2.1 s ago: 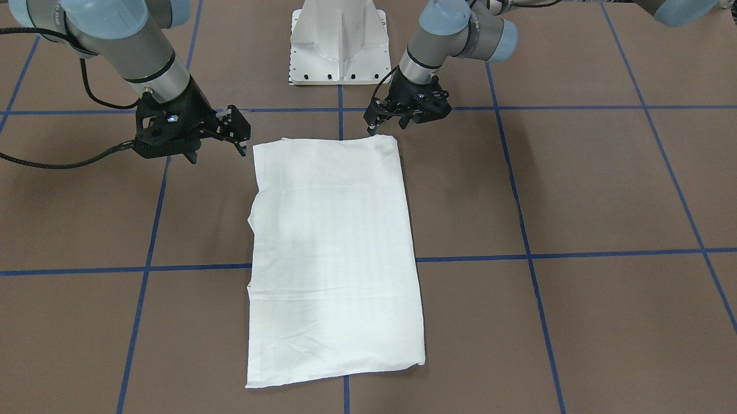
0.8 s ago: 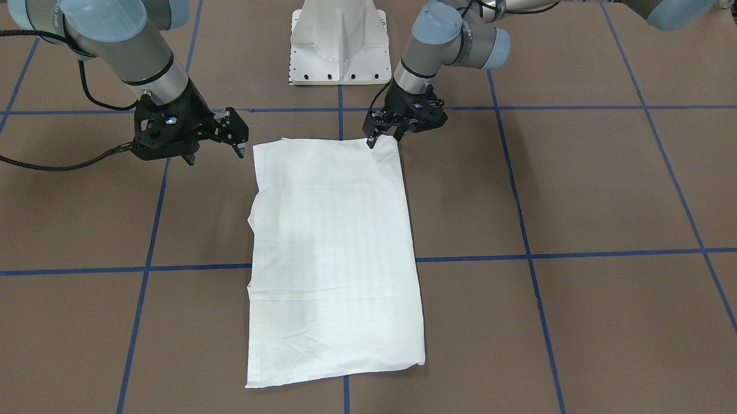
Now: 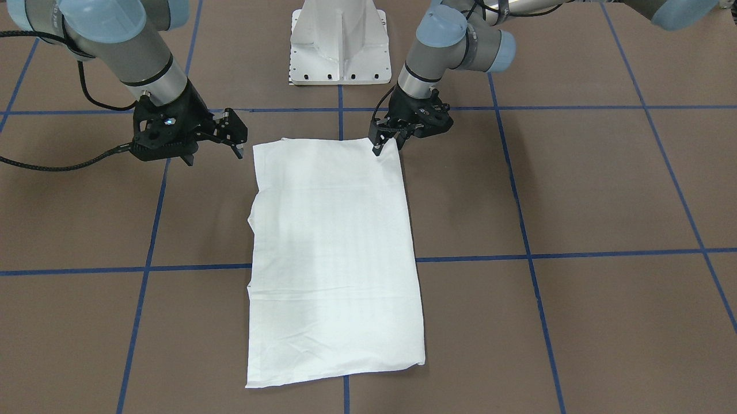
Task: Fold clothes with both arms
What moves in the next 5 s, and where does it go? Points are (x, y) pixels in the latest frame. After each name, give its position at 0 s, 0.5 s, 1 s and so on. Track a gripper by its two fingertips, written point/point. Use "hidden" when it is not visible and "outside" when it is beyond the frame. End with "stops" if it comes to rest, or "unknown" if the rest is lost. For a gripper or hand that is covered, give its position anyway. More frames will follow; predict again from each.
robot's left gripper: (395, 149)/(375, 154) (393, 148)/(372, 153) (390, 148)/(371, 153) (383, 149)/(375, 151) (377, 146)/(376, 147) stops
robot's right gripper: (239, 156)/(194, 163) (238, 157)/(192, 163) (237, 157)/(192, 164) (238, 157)/(192, 164) (239, 157)/(194, 163) (258, 155)/(217, 151) (299, 152)/(267, 135) (294, 160)/(267, 139) (293, 154)/(266, 133) stops

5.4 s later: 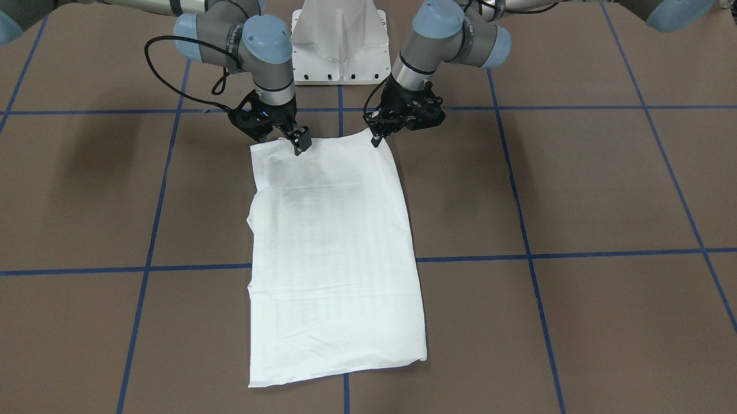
white cloth garment: (334, 260) (334, 259) (334, 259) (333, 258) (331, 255) (329, 252) (330, 233) (334, 198) (337, 200) (339, 202) (341, 207)
robot's left gripper: (375, 145)/(374, 146) (375, 145)/(373, 145) (375, 146)/(374, 146) (376, 146)/(374, 146) (376, 146)/(375, 146) (375, 145)/(374, 146) (373, 128)/(372, 128) (370, 84)/(369, 84) (376, 67)/(374, 67) (369, 98)/(368, 98) (379, 151)/(378, 151)
robot's right gripper: (298, 153)/(270, 134) (295, 154)/(268, 135) (294, 154)/(267, 135) (292, 152)/(274, 139) (288, 147)/(285, 145) (294, 145)/(292, 144) (294, 134)/(292, 133) (298, 90)/(295, 89) (298, 90)/(295, 90) (299, 120)/(296, 119) (297, 156)/(294, 155)

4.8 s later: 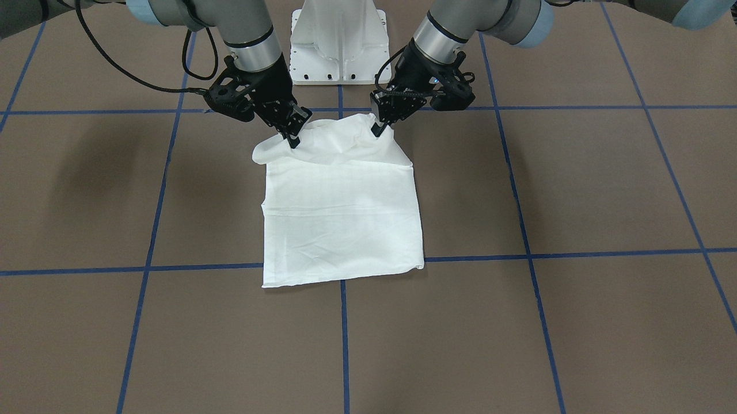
white cloth garment: (341, 204) (341, 215) (342, 226) (343, 230) (343, 234) stops
robot's left gripper: (377, 134)/(375, 134) (386, 181)/(384, 181) (391, 202)/(390, 203) (391, 223)/(390, 223) (395, 231)/(393, 232) (414, 234)/(394, 249) (475, 238)/(449, 254) (519, 240)/(491, 253) (526, 240)/(498, 252) stops
robot's right gripper: (295, 144)/(293, 143) (304, 186)/(302, 185) (304, 221)/(301, 220) (311, 237)/(309, 236) (310, 241)/(307, 239) (323, 247)/(296, 231) (337, 234)/(298, 222) (328, 249)/(286, 240) (308, 277)/(274, 254) (315, 287)/(283, 263) (308, 286)/(288, 271)

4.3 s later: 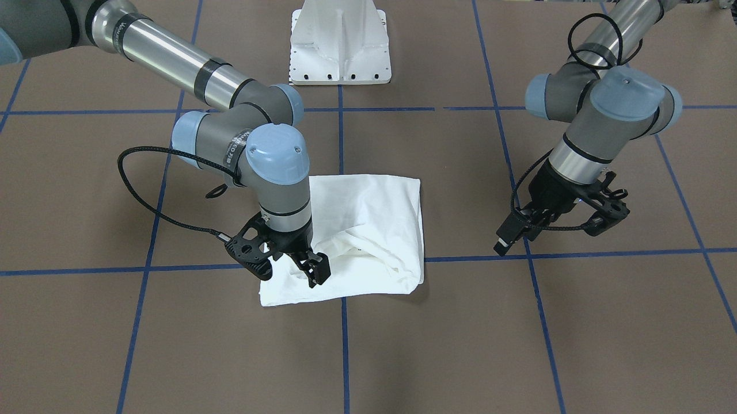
robot's left gripper: (527, 240)/(499, 253) (526, 240)/(498, 253) (526, 240)/(498, 253) (527, 240)/(499, 253) (526, 240)/(498, 253) (526, 240)/(498, 253) (527, 241)/(499, 253) (562, 247)/(531, 256) (694, 252)/(650, 251) outside outside
robot's right gripper: (314, 285)/(281, 261) (311, 287)/(286, 268) (307, 283)/(292, 272) (298, 280)/(298, 279) (272, 275)/(272, 275) (259, 271)/(255, 266) (257, 291)/(231, 260) (189, 323)/(145, 292) outside outside outside

